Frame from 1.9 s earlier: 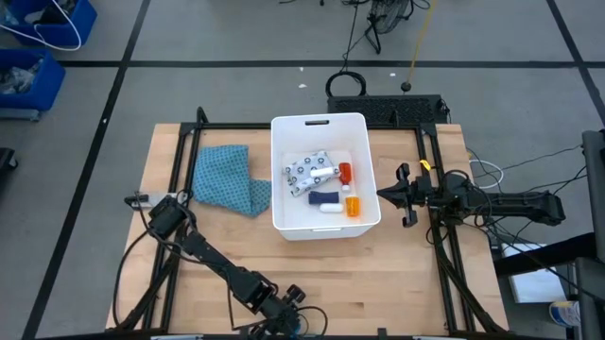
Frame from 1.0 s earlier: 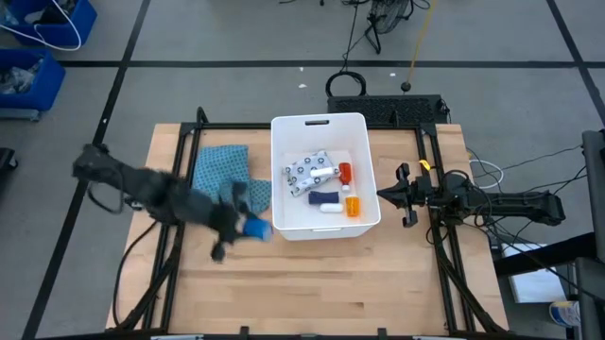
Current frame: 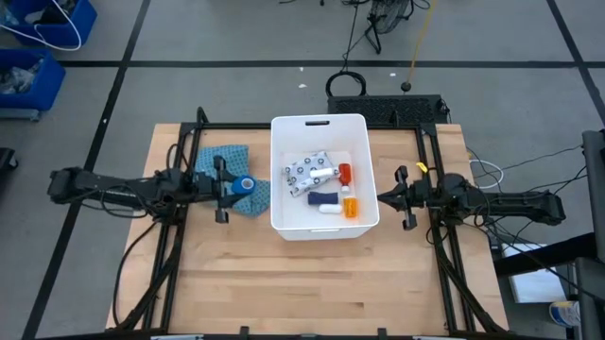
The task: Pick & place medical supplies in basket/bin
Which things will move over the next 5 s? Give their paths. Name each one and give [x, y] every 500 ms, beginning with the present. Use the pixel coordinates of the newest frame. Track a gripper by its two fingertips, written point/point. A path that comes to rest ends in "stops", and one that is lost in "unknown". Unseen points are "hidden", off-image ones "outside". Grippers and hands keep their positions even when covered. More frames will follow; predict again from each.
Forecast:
blue bottle with white cap: [243, 185] [242, 159] [299, 156] [335, 163] [336, 182] [334, 188] stops
robot's left gripper: [252, 181]/[252, 192] [248, 154]/[251, 164] [304, 137]/[305, 148] [342, 162]/[342, 171] [335, 184]/[335, 191] [331, 189]/[331, 196] [331, 183]/[330, 201] [328, 167]/[323, 187] [284, 167]/[284, 167] [261, 170]/[261, 170] [243, 181]/[243, 181]

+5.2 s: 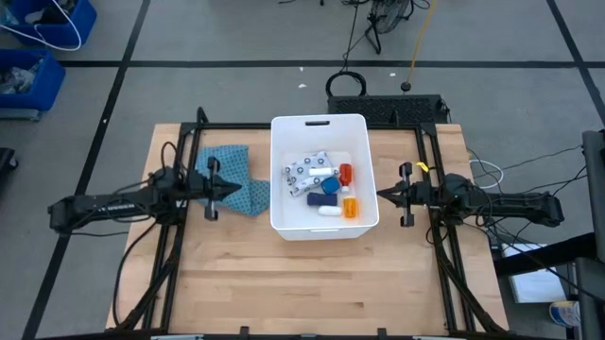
robot's left gripper: [242, 186]/[242, 186] [244, 185]/[244, 185] [244, 196]/[244, 196] stops

